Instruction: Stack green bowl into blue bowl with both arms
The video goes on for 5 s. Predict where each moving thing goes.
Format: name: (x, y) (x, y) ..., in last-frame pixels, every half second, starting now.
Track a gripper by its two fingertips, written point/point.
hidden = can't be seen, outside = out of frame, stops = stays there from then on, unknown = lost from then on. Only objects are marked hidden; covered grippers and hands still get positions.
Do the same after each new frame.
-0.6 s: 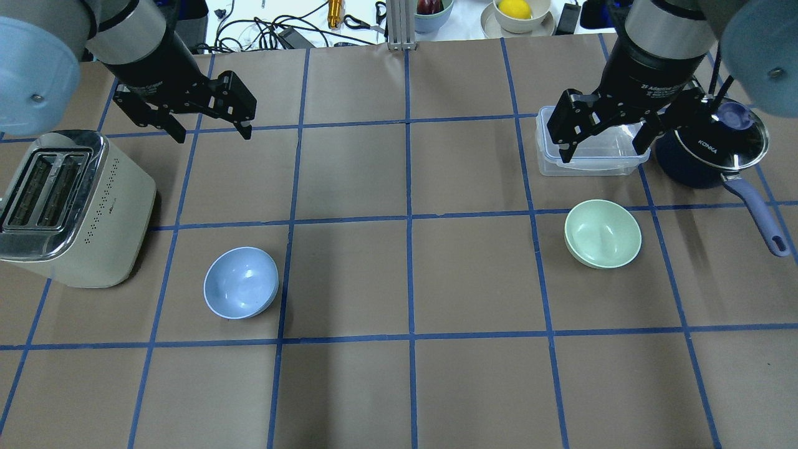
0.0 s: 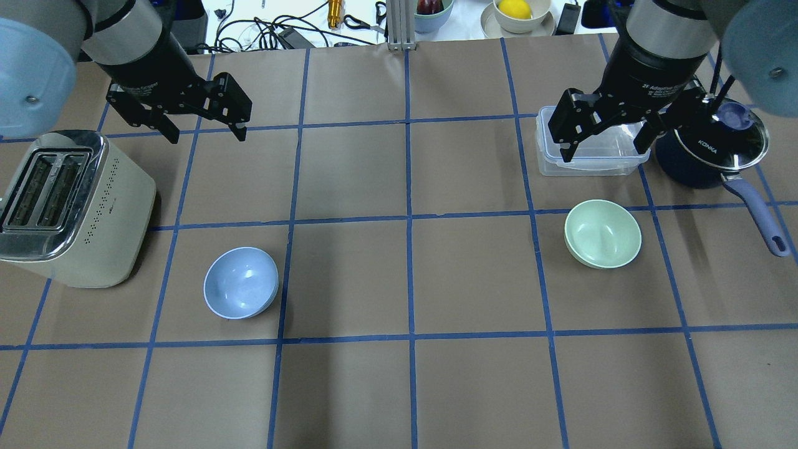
blue bowl: (241, 283) (241, 283) (241, 283) (241, 283) (245, 276) (294, 244) (372, 216) (409, 216) stops
green bowl: (602, 233) (602, 233) (602, 233) (602, 233) (602, 233) (603, 233) (606, 226) (612, 203) (610, 163) (562, 152) (501, 168)
robot's left gripper: (181, 142)/(242, 140) (204, 197)/(259, 195) (231, 255)/(280, 253) (245, 291)/(290, 288) (264, 281)/(282, 279) (317, 231)/(319, 231) (413, 198)/(415, 197) (437, 203)/(439, 203) (423, 202)/(438, 198) (337, 152)/(384, 146) (211, 139)/(270, 137)
robot's right gripper: (566, 157)/(633, 150) (567, 158)/(634, 152) (619, 151)/(680, 152) (639, 176)/(691, 180) (620, 217)/(667, 221) (615, 234)/(650, 237) (631, 233)/(634, 233) (645, 209)/(647, 210) (638, 172)/(641, 172) (596, 160)/(598, 160) (504, 173)/(507, 173)

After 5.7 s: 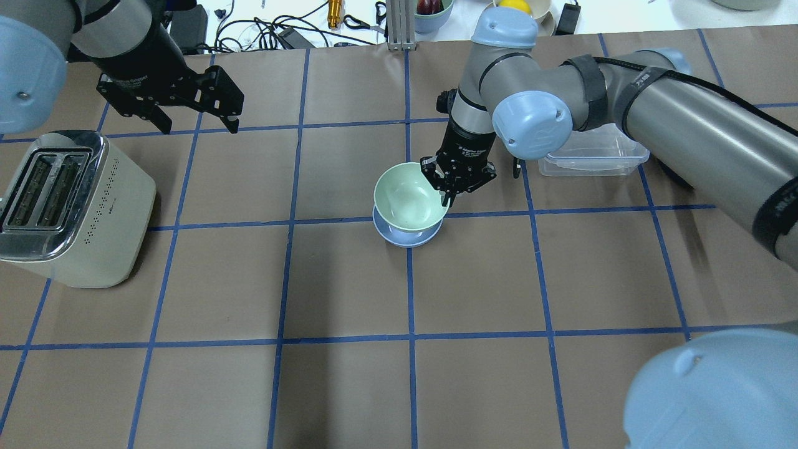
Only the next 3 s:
robot's left gripper: (171, 129)/(233, 128) (167, 128)/(230, 128) (170, 145)/(233, 145) (170, 145)/(232, 145) stops
robot's right gripper: (445, 203)/(447, 204) (439, 206)/(441, 207) (432, 198)/(454, 200) (486, 158)/(536, 167) (553, 150)/(617, 159) (579, 156)/(650, 162) (577, 156)/(647, 163)

